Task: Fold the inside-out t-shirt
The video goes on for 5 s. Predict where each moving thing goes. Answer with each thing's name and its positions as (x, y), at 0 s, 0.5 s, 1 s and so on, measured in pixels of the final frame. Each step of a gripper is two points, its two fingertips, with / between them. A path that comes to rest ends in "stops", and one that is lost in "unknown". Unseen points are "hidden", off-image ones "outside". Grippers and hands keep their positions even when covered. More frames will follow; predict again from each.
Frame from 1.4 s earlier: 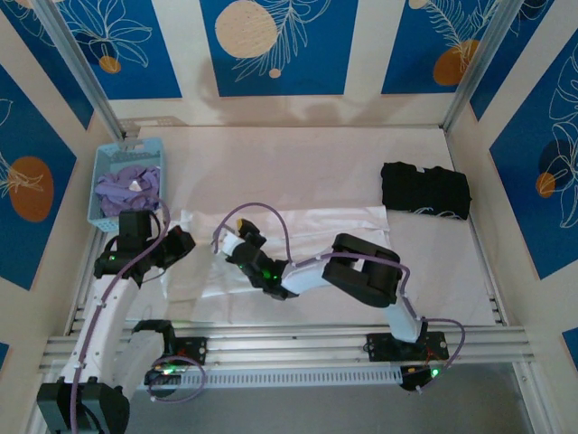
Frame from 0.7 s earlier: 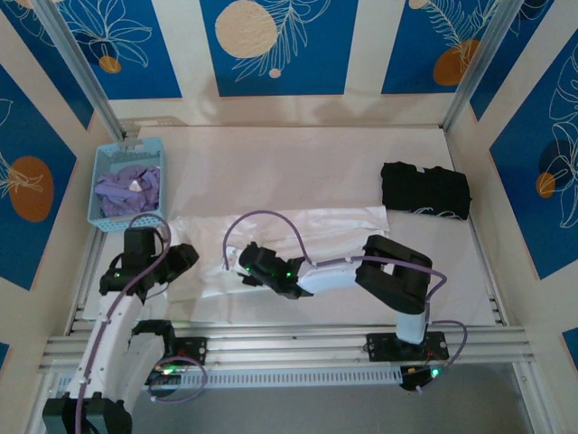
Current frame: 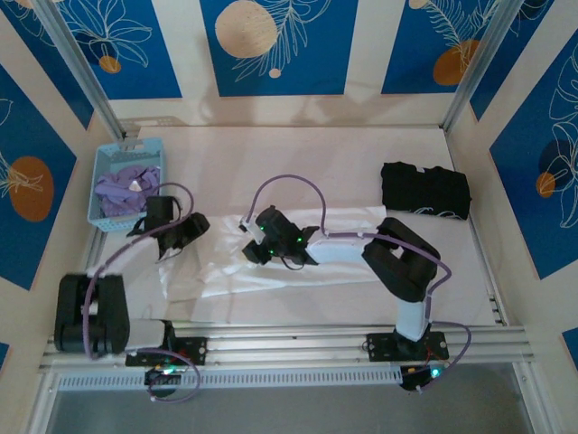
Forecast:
white t-shirt with black print: (275, 252) (275, 252) (275, 252) (275, 252) (270, 248) (264, 243) (262, 240) (266, 239) (269, 238) stops
robot's left gripper: (193, 233)/(205, 224) (182, 224)/(197, 215) (164, 252)/(192, 237) (173, 255)/(199, 241) (197, 253)/(208, 247) (198, 246)/(198, 246) (162, 205)/(163, 205) (239, 203)/(242, 203) (285, 223)/(306, 223) (264, 245)/(281, 244) (294, 258)/(303, 260)
robot's right gripper: (246, 250)/(252, 244) (253, 265)/(260, 257) (250, 263)/(264, 247) (255, 266)/(269, 251) (255, 266)/(269, 251) (262, 260)/(277, 247) (289, 236)/(306, 226) (313, 223)/(332, 217) (331, 212)/(351, 213) (285, 210)/(299, 208) (310, 201)/(311, 201)

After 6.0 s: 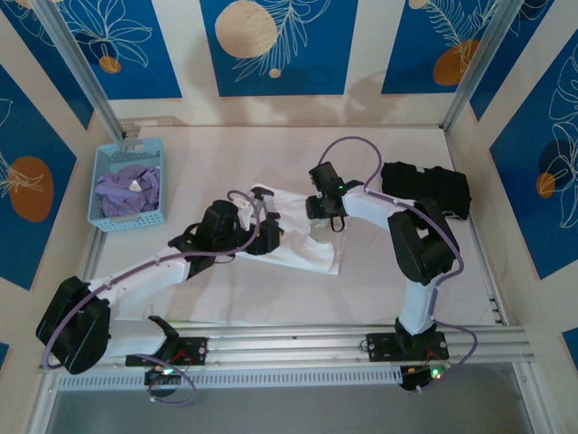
white t-shirt with black print: (288, 231) (291, 229) (291, 229) (289, 230) (280, 235) (275, 241) (275, 241) (275, 241) (275, 239) (279, 225) (284, 167)
robot's left gripper: (266, 234)/(280, 236) (251, 238)/(268, 240) (254, 212)/(272, 212) (250, 216)/(266, 214) (258, 273)/(274, 275) (239, 195)/(259, 193) (255, 190)/(272, 190) (261, 192)/(272, 192) (267, 191)/(267, 191) (259, 179)/(260, 179) (255, 127)/(255, 127)
robot's right gripper: (313, 209)/(328, 207) (357, 205)/(369, 206) (316, 233)/(328, 234) (326, 234)/(337, 236) (293, 183)/(306, 184) (323, 200)/(344, 205) (313, 206)/(332, 211) (309, 207)/(320, 210) (312, 202)/(314, 203) (317, 189)/(318, 190) (318, 122)/(320, 122)

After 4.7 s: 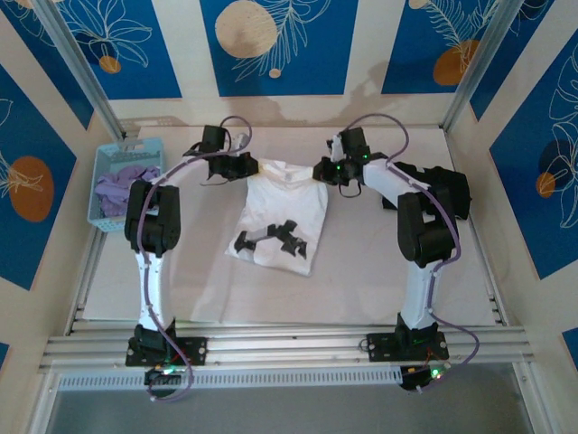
white t-shirt with black print: (281, 218) (285, 133) (275, 211) (270, 238) (267, 239) (265, 235) (269, 232) (274, 230) (351, 191) (399, 175) (415, 175)
robot's left gripper: (259, 170)/(259, 170) (249, 109)/(249, 109) (239, 200)/(239, 200) (231, 221)/(231, 221) (227, 222)/(232, 221) (217, 224)/(234, 218) (225, 233)/(233, 230) (221, 232)/(234, 226) (203, 213)/(221, 207) (206, 218)/(223, 211) (209, 221)/(226, 213)
robot's right gripper: (315, 175)/(316, 176) (319, 112)/(321, 112) (304, 206)/(306, 206) (299, 218)/(300, 218) (290, 215)/(297, 215) (297, 215)/(316, 216) (286, 230)/(303, 234) (294, 227)/(295, 227) (363, 183)/(365, 183) (404, 160)/(406, 160) (437, 162)/(440, 162)

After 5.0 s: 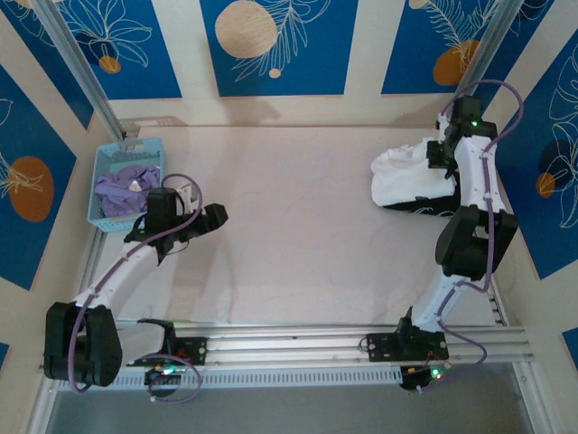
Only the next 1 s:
robot's left gripper: (209, 221)/(226, 213) (206, 221)/(224, 214) (158, 218)/(190, 209)
robot's right gripper: (437, 162)/(441, 162) (435, 168)/(462, 166) (353, 192)/(387, 186)

